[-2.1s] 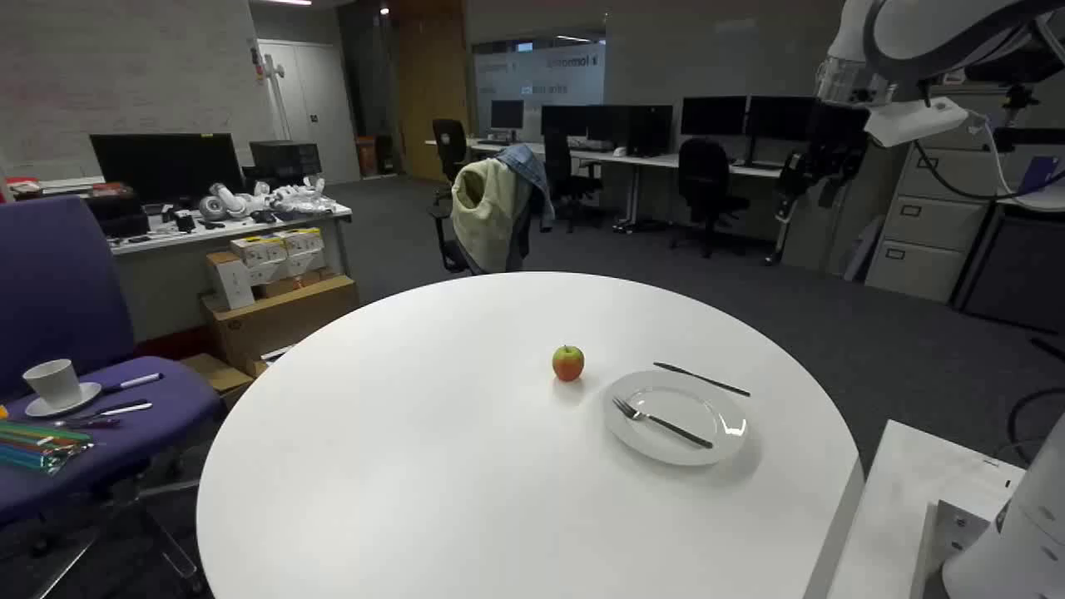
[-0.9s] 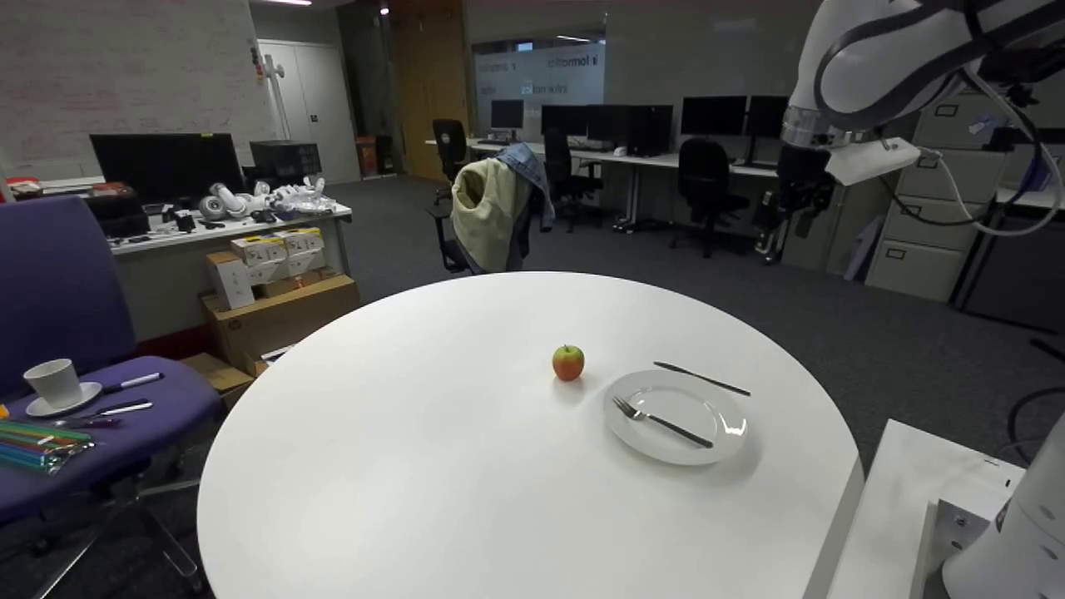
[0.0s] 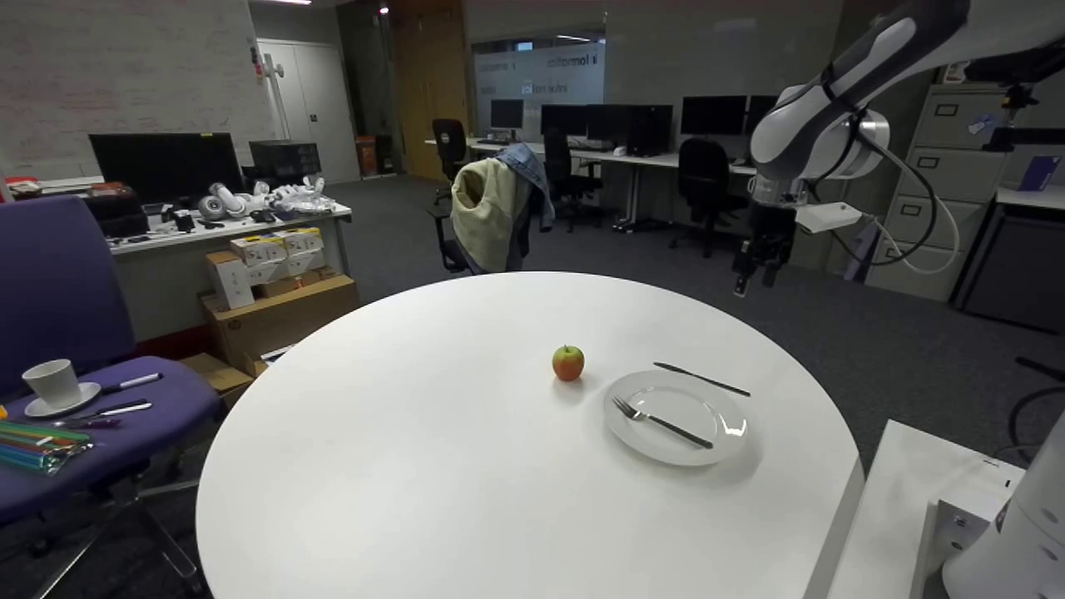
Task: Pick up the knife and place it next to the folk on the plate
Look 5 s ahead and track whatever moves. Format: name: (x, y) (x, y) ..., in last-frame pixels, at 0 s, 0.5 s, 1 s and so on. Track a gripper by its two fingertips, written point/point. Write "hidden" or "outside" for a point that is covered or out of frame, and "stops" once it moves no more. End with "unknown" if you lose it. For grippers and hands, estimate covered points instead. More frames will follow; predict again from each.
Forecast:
gripper: (767, 286)/(742, 295) (767, 286)/(742, 296) (764, 300)/(739, 311) (741, 329)/(718, 342) (721, 341)/(704, 356) (719, 342)/(704, 358) (718, 347)/(704, 364) (718, 350)/(705, 368) (705, 363)/(692, 382) stops

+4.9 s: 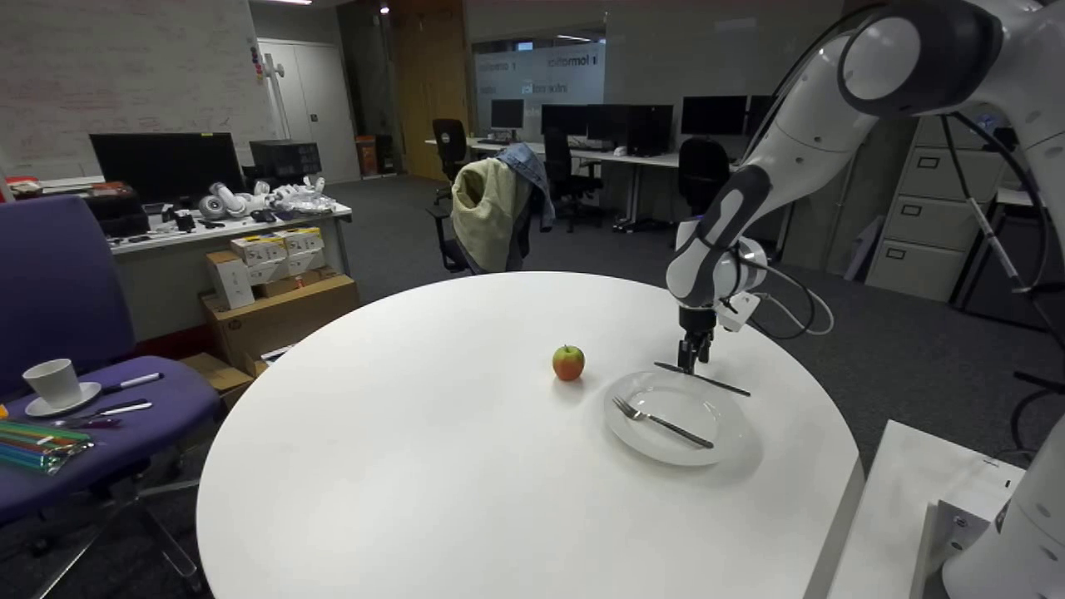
gripper: (703, 361)/(690, 380) (708, 362)/(694, 381) (718, 367)/(704, 387) (724, 366)/(709, 385) stops

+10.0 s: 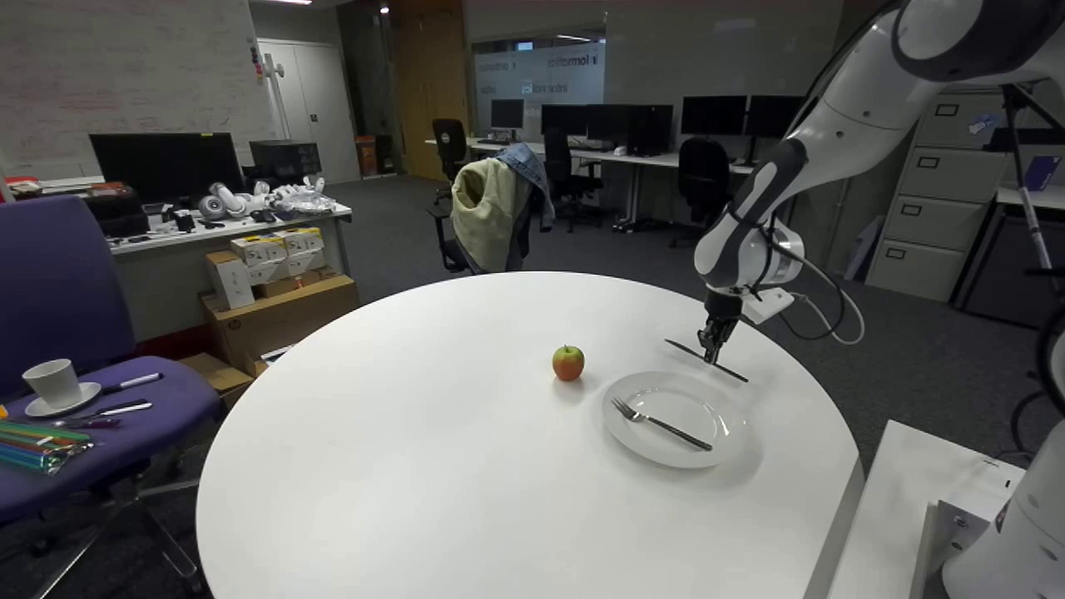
metal table knife: (707, 359) (687, 351) (664, 353) (669, 365) (676, 378) (669, 381) (669, 388) (675, 396) (676, 404) stops
gripper: (712, 361)/(710, 362) (693, 351)/(691, 353) (669, 353)/(668, 355) (671, 366)/(670, 368) (681, 378)/(680, 380) (673, 381)/(671, 384) (673, 388)/(671, 390) (679, 397)/(676, 399) (681, 404)/(678, 406) stops

